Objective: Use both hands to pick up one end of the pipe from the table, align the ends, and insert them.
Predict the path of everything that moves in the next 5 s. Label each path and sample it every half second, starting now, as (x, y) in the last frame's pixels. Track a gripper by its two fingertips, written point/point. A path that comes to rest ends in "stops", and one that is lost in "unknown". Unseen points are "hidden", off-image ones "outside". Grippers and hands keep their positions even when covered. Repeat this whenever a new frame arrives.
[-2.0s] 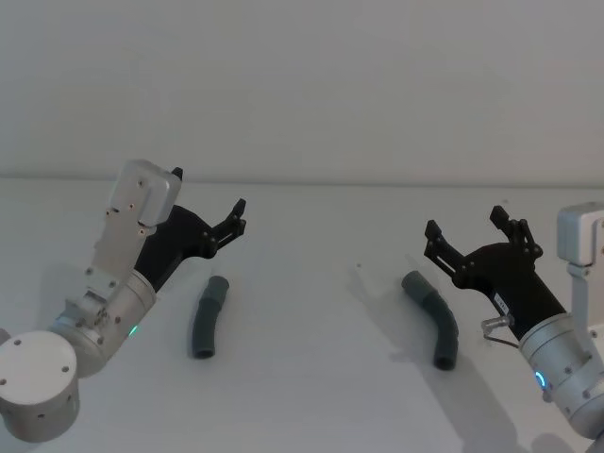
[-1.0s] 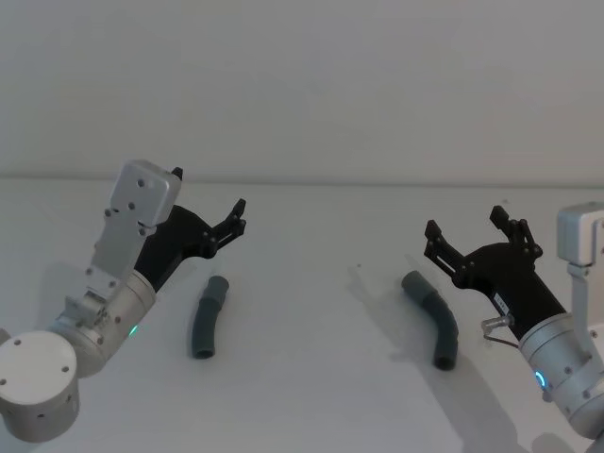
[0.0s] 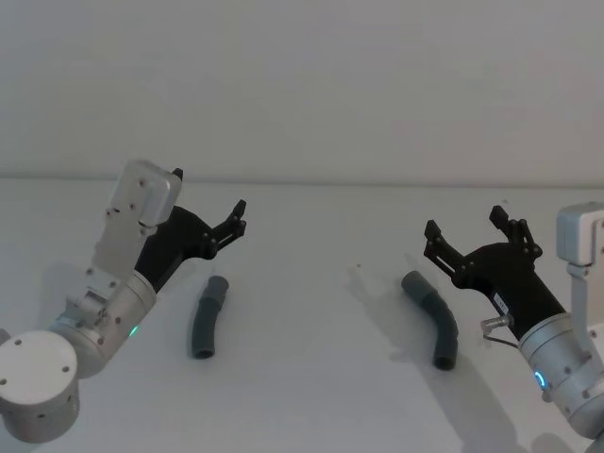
robot's left gripper: (182, 173)/(241, 206) (203, 203)/(260, 235) (217, 253)/(276, 281) (205, 280)/(265, 304) (189, 285)/(252, 304) (188, 299)/(250, 315) (187, 296)/(248, 317) (184, 298)/(245, 317) (173, 298)/(235, 315) (169, 296)/(230, 313) (174, 294)/(233, 312)

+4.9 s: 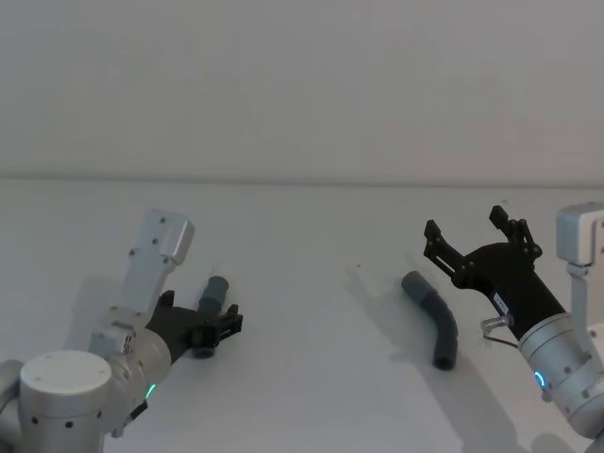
robot's left gripper: (172, 295)/(232, 312) (176, 292)/(235, 310) (181, 292)/(239, 310) (186, 291)/(243, 308) (201, 294)/(232, 303) (206, 295)/(226, 301) stops
robot's right gripper: (431, 222)/(495, 206) (431, 222)/(495, 206) (431, 222)/(495, 206) (431, 222)/(495, 206) (431, 222)/(495, 206) (431, 222)/(495, 206) (431, 222)/(495, 207) (419, 240)/(481, 220) (414, 273)/(474, 252) (421, 300)/(480, 282) (418, 307)/(476, 289)

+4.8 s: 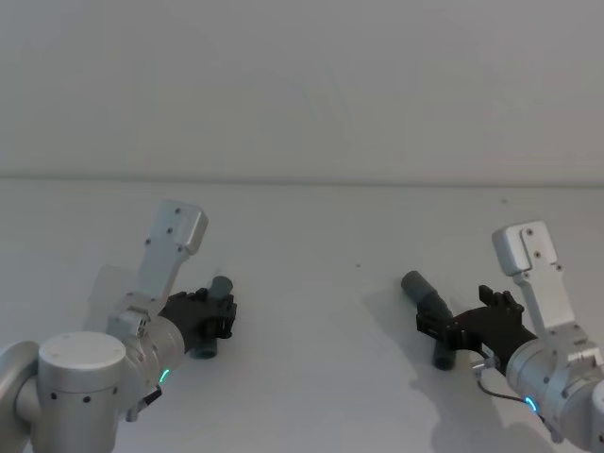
gray pipe with white connector: (211, 312) (211, 312) (211, 312) (211, 312) (211, 312) (213, 311) (218, 306) (232, 284) (248, 261) (262, 253) (270, 257)
gray corrugated pipe with socket: (437, 315) (437, 315) (437, 315) (437, 315) (438, 314) (438, 313) (439, 307) (442, 280) (447, 259) (450, 268) (449, 296)
robot's left gripper: (206, 295)/(227, 301) (206, 295)/(227, 301) (206, 295)/(227, 301) (206, 295)/(227, 301) (206, 295)/(227, 301) (206, 295)/(227, 301) (213, 292)/(234, 298) (228, 266)/(248, 275) (248, 243)/(266, 255) (267, 234)/(283, 248) (278, 241)/(291, 258)
robot's right gripper: (421, 305)/(480, 287) (415, 312)/(472, 293) (413, 313)/(470, 294) (416, 309)/(463, 295) (429, 305)/(449, 299) (435, 304)/(445, 301) (434, 298)/(444, 295) (437, 266)/(447, 262) (443, 246)/(452, 241) (443, 257)/(451, 250) (442, 290)/(448, 279)

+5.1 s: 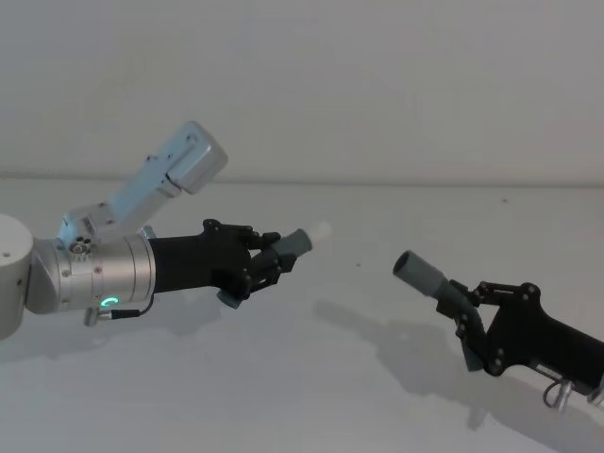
gray pipe with white connector: (271, 259) (271, 268) (267, 284) (265, 296) (270, 300) (276, 303) (276, 304) (275, 303) (274, 301) (273, 300) (277, 304)
gray corrugated pipe with socket: (448, 302) (448, 336) (444, 326) (436, 308) (430, 306) (424, 304) (415, 292) (412, 294) (409, 297) stops
robot's left gripper: (279, 244)/(291, 261) (280, 256)/(291, 275) (278, 271)/(286, 290) (276, 284)/(284, 302) (278, 286)/(286, 304) (288, 290)/(295, 308) (288, 291)/(295, 309) (283, 287)/(290, 305) (283, 287)/(289, 305) (285, 287)/(292, 305) (291, 291)/(297, 309)
robot's right gripper: (442, 297)/(447, 286) (443, 335)/(447, 322) (437, 323)/(441, 311) (430, 306)/(436, 294) (426, 311)/(432, 298) (420, 304)/(426, 292) (408, 293)/(413, 281) (401, 296)/(406, 285) (399, 298)/(405, 286) stops

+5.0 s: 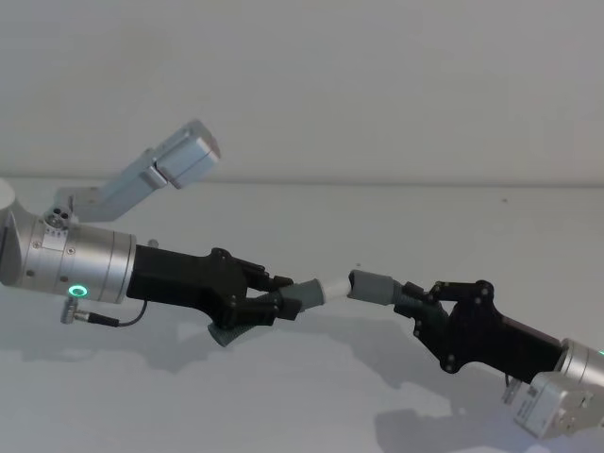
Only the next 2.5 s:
gray pipe with white connector: (277, 304) (280, 308) (284, 312) (287, 317) (289, 322) (292, 326)
robot's left gripper: (291, 291)/(297, 309) (296, 299)/(302, 317) (294, 298)/(300, 315) (292, 302)/(298, 319) (301, 313)/(306, 331) (302, 311)/(307, 328)

